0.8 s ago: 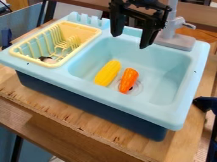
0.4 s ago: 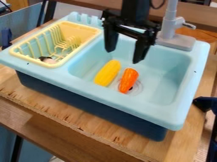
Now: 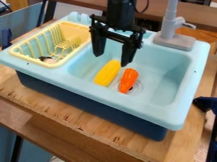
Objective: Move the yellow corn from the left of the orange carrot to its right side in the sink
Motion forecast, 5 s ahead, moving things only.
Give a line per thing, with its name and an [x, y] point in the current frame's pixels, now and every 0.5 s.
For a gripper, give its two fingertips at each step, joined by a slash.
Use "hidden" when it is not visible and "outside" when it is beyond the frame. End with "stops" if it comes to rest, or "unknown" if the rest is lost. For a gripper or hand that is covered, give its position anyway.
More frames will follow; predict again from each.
yellow corn: [107, 73] [107, 73] [107, 73] [107, 73] [107, 73] [106, 73] [105, 73] [119, 77] [134, 80] [148, 84] [151, 84]
black robot gripper: [98, 56]/[124, 66] [89, 58]/[115, 68] [78, 59]/[103, 67] [82, 60]/[106, 68] [86, 66]/[108, 72] [90, 72]/[109, 77] [95, 78]/[110, 81] [108, 80]/[124, 84] [121, 83]/[139, 87] [135, 85]/[153, 90] [137, 86]/[154, 91]

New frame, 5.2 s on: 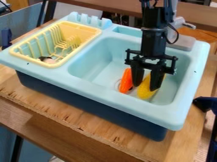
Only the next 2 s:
yellow corn: [152, 84] [153, 84] [157, 84] stops
black robot gripper: [136, 86]/[153, 91] [140, 80]/[160, 86] [146, 52]/[173, 62] [120, 42]/[148, 52] [105, 35]/[133, 46]

